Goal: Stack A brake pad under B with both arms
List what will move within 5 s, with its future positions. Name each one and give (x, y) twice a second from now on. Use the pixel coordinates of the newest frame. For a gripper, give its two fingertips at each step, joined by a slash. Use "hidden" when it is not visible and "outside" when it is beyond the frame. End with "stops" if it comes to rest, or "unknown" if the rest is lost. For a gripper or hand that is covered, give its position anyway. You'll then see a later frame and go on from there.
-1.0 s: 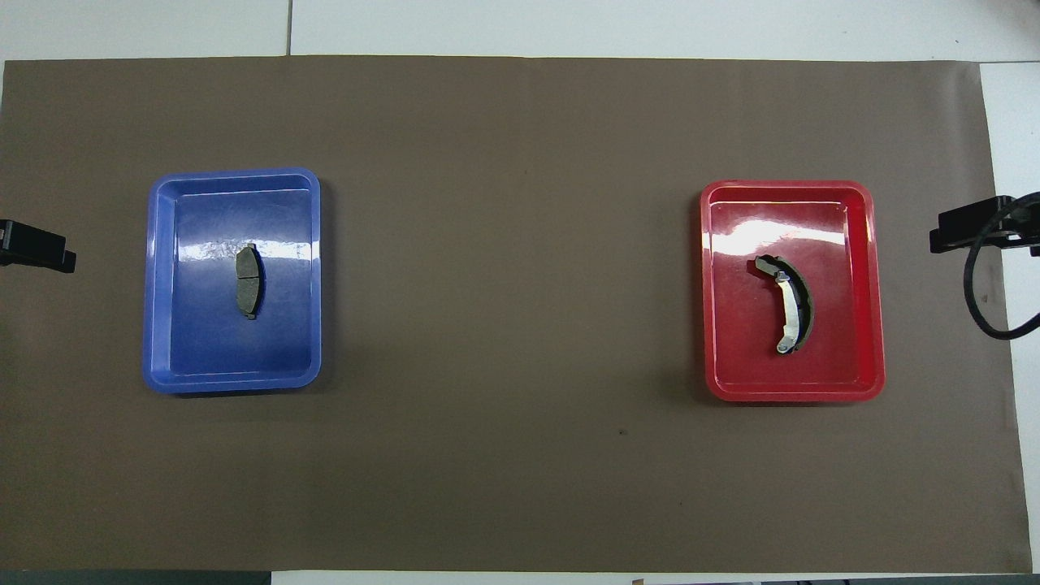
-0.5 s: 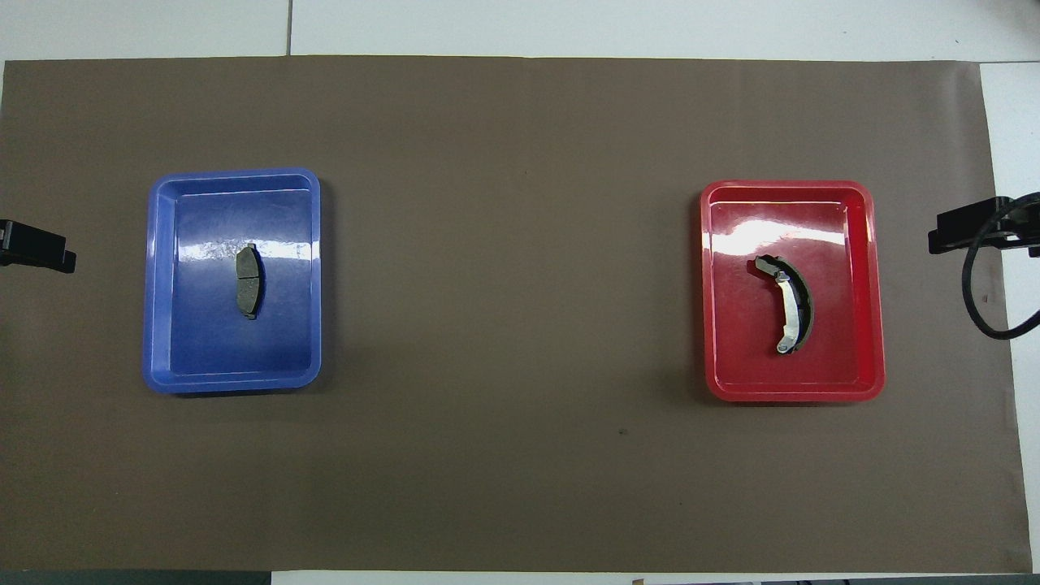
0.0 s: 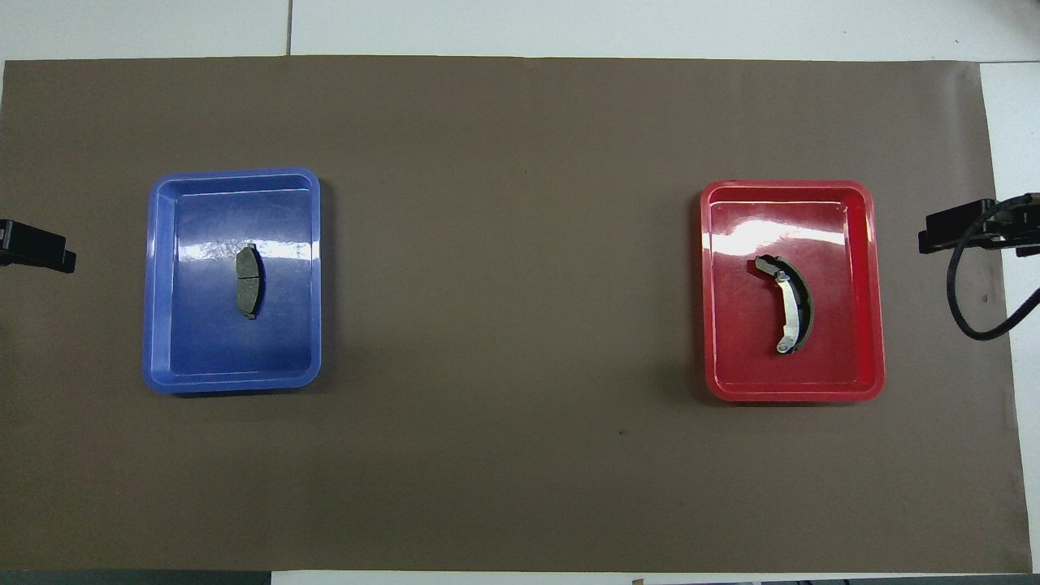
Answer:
small grey brake pad: (249, 281) (249, 281) (249, 281) (249, 281) (249, 281) (248, 281) (258, 283) (364, 301) hidden hidden hidden
curved black and silver brake shoe: (788, 302) (788, 302) (788, 302) (788, 302) (788, 302) (777, 296) (712, 270) (605, 277) (588, 284) (589, 281) (560, 283)
robot's left gripper: (62, 260)/outside (65, 259)/outside (133, 248)/(56, 243) (202, 264)/(138, 258) (248, 276)/(192, 272) (271, 287)/(229, 287) (256, 285)/(232, 285) (398, 308)/(373, 308) (481, 324)/(458, 322) (515, 326)/(476, 322) (440, 296)/(378, 294)
robot's right gripper: (1020, 245)/(928, 242) (902, 259)/(829, 260) (832, 280)/(773, 289) (829, 296)/(775, 304) (814, 300)/(776, 305) (806, 296)/(781, 300) (732, 272)/(705, 274) (610, 281)/(583, 281) (602, 283)/(576, 284) stops

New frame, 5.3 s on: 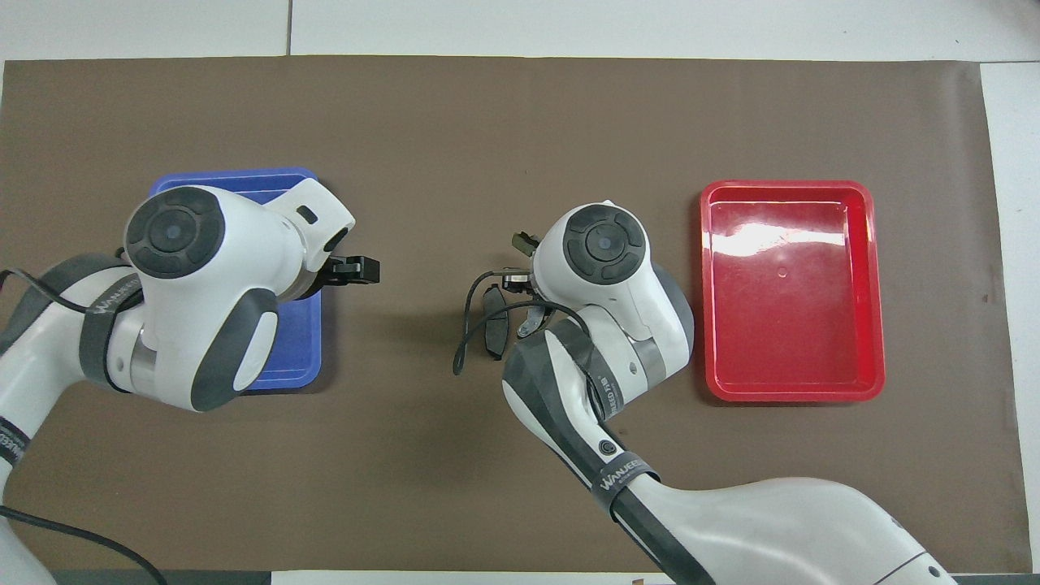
curved black and silver brake shoe: (544, 284) (504, 309) (504, 312) (501, 316) (494, 322) stops
robot's left gripper: (363, 273)/(299, 275) (213, 270)/(141, 268) (147, 270)/(70, 265) (84, 263)/outside (74, 256)/outside (66, 259)/outside (19, 268)/outside (24, 268)/outside (24, 268)/outside (26, 268)/outside (44, 266)/outside
robot's right gripper: (561, 288)/(535, 287) (524, 312)/(498, 311) (522, 315)/(497, 314) (518, 320)/(492, 319) (529, 321)/(480, 320) (621, 251)/(558, 244) (819, 227)/(745, 215) (996, 247)/(908, 238) (1005, 245)/(911, 238) (1003, 247)/(908, 241) (1022, 254)/(923, 248)

